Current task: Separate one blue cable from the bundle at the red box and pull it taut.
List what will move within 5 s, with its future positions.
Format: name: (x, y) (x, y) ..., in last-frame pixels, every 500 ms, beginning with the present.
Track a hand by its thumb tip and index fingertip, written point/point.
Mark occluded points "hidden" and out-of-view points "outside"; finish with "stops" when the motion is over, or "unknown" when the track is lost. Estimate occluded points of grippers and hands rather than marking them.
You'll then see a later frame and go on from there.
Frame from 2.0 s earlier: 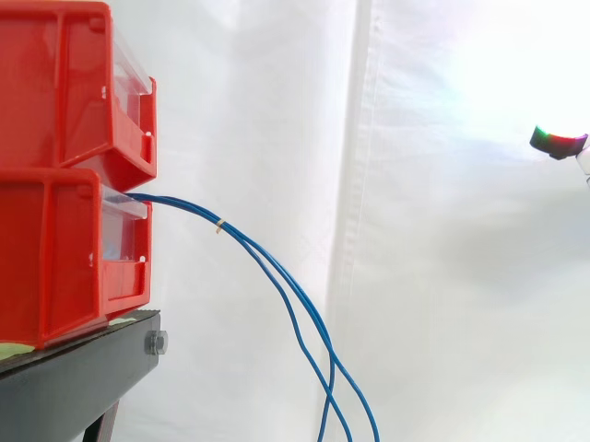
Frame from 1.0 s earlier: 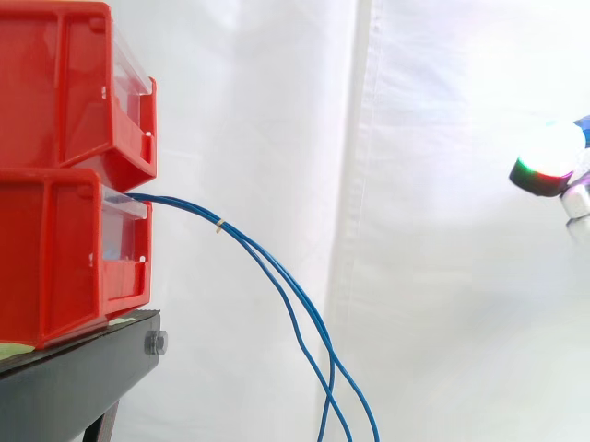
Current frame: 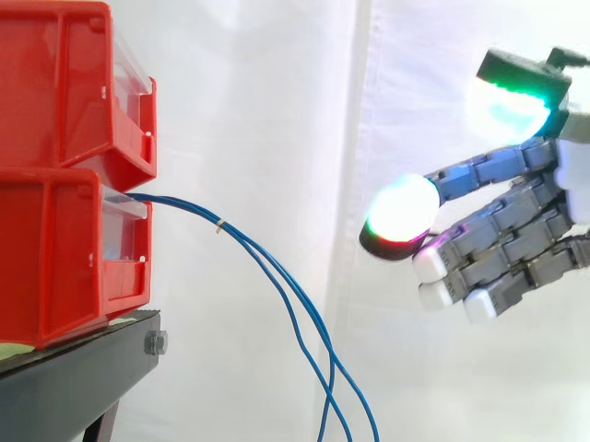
five-fingered robot hand: (487, 120)/(386, 216) (422, 193)/(329, 278) (374, 248)/(284, 327) (325, 274)/(234, 351) (311, 268)/(223, 340) (297, 262)/(212, 329) (281, 256)/(205, 321) (275, 239)/(204, 303) (275, 235)/(211, 293) (271, 225)/(211, 278) (268, 214)/(210, 266)

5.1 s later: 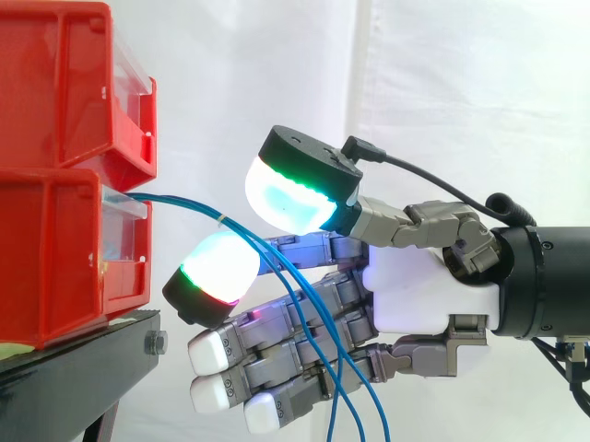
blue cable with yellow tag: (286, 266) (289, 264) (291, 262) (293, 261) (295, 259) (291, 260) (298, 256) stops
plain blue cable: (292, 269) (296, 268) (298, 266) (300, 265) (301, 263) (297, 262) (305, 259) (303, 260) (305, 259) stops
plain blue cable: (279, 275) (282, 274) (286, 272) (290, 270) (294, 268) (291, 269) (298, 265) (298, 266) (300, 265) stops
five-fingered robot hand: (267, 212)/(210, 263) (264, 205)/(213, 262) (262, 210)/(215, 257) (259, 215)/(217, 253) (257, 219)/(219, 249) (261, 221)/(222, 247) (263, 209)/(224, 244) (258, 213)/(227, 244) (259, 208)/(228, 244) (259, 203)/(230, 244) (257, 210)/(233, 243)

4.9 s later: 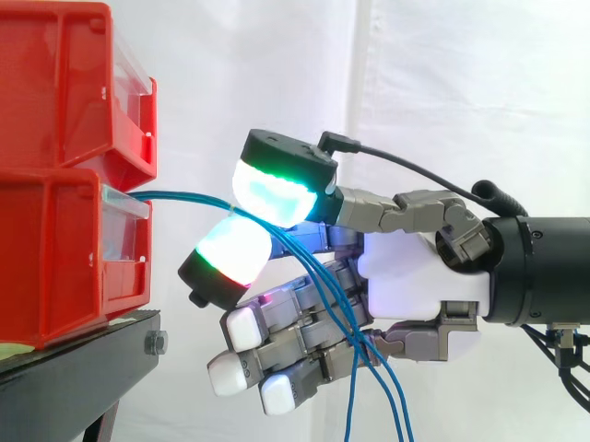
plain blue cable: (308, 258) (308, 259) (306, 260) (304, 260) (304, 261) (310, 256) (310, 255) (307, 258) (305, 260) (301, 264) (298, 266)
five-fingered robot hand: (255, 210)/(232, 243) (260, 211)/(235, 244) (262, 215)/(236, 246) (266, 226)/(236, 247) (263, 213)/(235, 248) (260, 194)/(235, 242) (260, 203)/(236, 241) (262, 218)/(236, 245) (266, 228)/(236, 247) (267, 219)/(237, 254) (265, 218)/(238, 258)

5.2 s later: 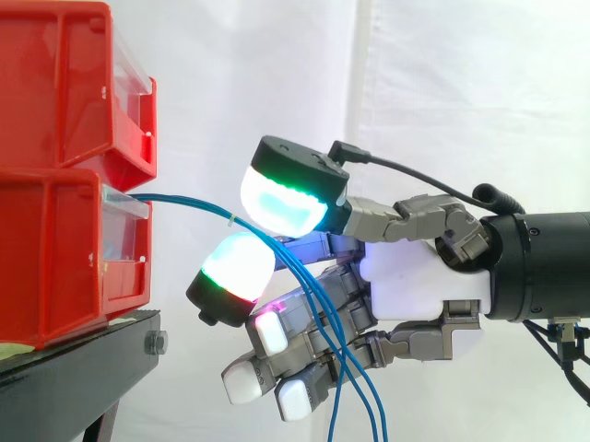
five-fingered robot hand: (264, 219)/(238, 260) (265, 215)/(240, 261) (269, 219)/(242, 262) (275, 236)/(246, 263) (281, 252)/(250, 264) (285, 237)/(247, 265) (275, 219)/(244, 264) (271, 225)/(247, 263) (277, 243)/(255, 265) (280, 249)/(254, 265) (269, 234)/(251, 264)

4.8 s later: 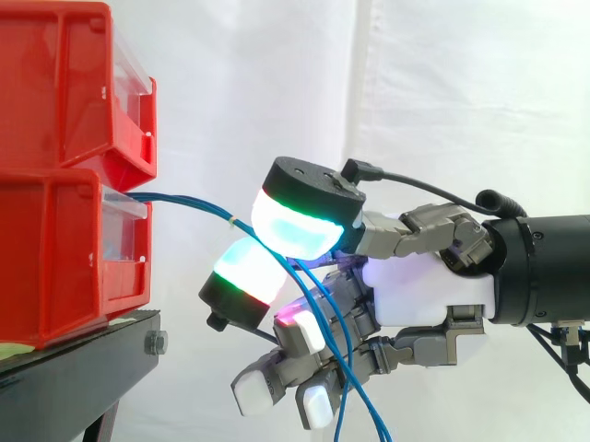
blue cable with yellow tag: (298, 262) (293, 262) (302, 263) (305, 262) (306, 260) (314, 260) (309, 257) (305, 258) (300, 259) stops
plain blue cable: (289, 272) (295, 269) (288, 280) (286, 282) (294, 281) (312, 284) (309, 276) stops
five-fingered robot hand: (274, 239)/(251, 263) (261, 227)/(253, 266) (274, 246)/(256, 267) (279, 252)/(257, 266) (278, 244)/(256, 263) (291, 256)/(264, 263) (274, 228)/(261, 261) (275, 231)/(262, 263) (266, 215)/(257, 262) (261, 224)/(253, 262) (263, 223)/(252, 262)

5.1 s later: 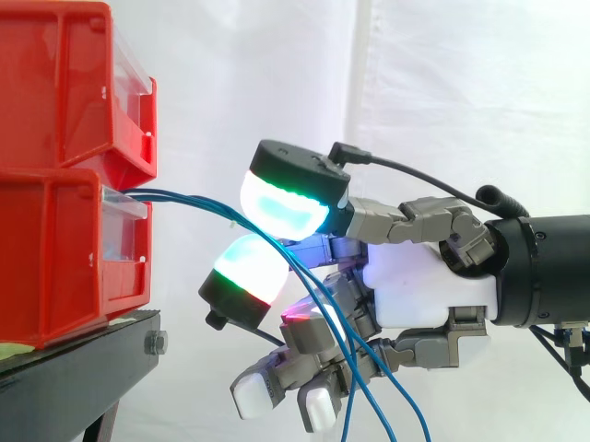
blue cable with yellow tag: (298, 261) (297, 261) (299, 261) (298, 262) (296, 265) (298, 262) (316, 281) (355, 279) (393, 265) (400, 240) (408, 237)
plain blue cable: (307, 273) (306, 273) (307, 272) (306, 273) (305, 277) (284, 273) (273, 277) (281, 271) (311, 257) (326, 249) (323, 250)
plain blue cable: (295, 269) (295, 270) (296, 270) (294, 271) (292, 272) (279, 275) (271, 279) (278, 276) (292, 273) (290, 271) (288, 271)
five-fingered robot hand: (264, 222)/(252, 262) (265, 225)/(251, 262) (266, 228)/(252, 263) (268, 229)/(251, 263) (268, 235)/(251, 264) (270, 233)/(248, 260) (304, 264)/(287, 292) (364, 273)/(349, 300) (422, 266)/(406, 292) (412, 236)/(394, 262) (406, 227)/(388, 254)

